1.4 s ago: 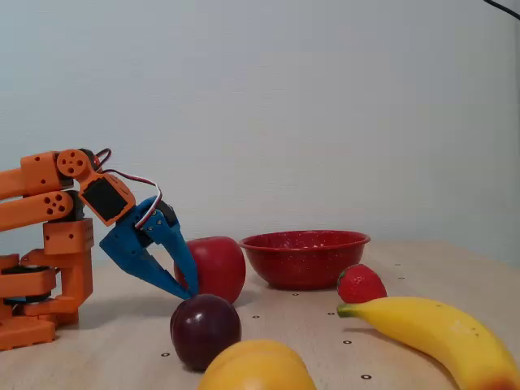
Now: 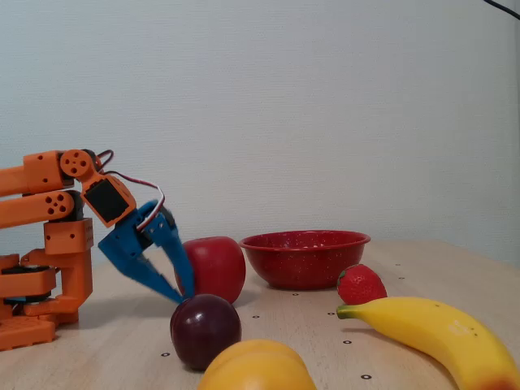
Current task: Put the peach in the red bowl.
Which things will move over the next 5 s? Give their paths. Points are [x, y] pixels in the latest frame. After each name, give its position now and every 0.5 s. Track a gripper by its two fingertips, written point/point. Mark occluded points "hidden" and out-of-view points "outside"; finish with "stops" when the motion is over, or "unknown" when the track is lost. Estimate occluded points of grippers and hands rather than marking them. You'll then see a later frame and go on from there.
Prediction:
yellow-orange peach: [257, 383] [257, 383] [257, 383] [257, 383] [257, 383] [257, 384] [258, 384] [258, 385] [256, 386] [253, 386] [264, 349]
blue two-finger gripper: [183, 302]/[190, 299] [202, 260]/[210, 255] [221, 218]/[230, 211] [219, 236]/[261, 217] [185, 344]/[308, 299] [170, 388]/[335, 346] [168, 388]/[348, 370] [168, 388]/[353, 385] [171, 388]/[346, 388] [175, 388]/[337, 388] [203, 363]/[341, 353]

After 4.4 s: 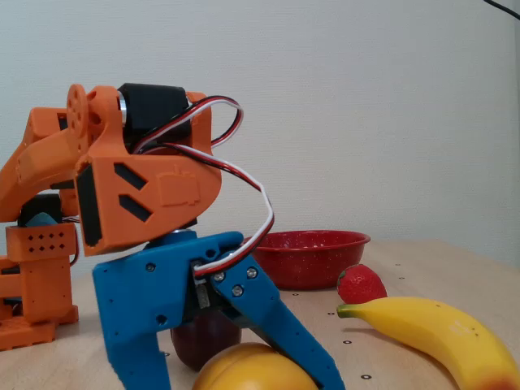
yellow-orange peach: [255, 387] [247, 383] [334, 211] [323, 70] [320, 145] [317, 220] [318, 251] stops
blue two-finger gripper: [174, 388]/[340, 388] [179, 388]/[327, 388] [298, 255]/[401, 205] [321, 103]/[357, 52] [294, 163]/[339, 125] [267, 224]/[322, 198] [265, 216]/[313, 198] [257, 163]/[271, 154] [218, 195]/[223, 188] [215, 245]/[219, 238] [219, 274]/[223, 266]

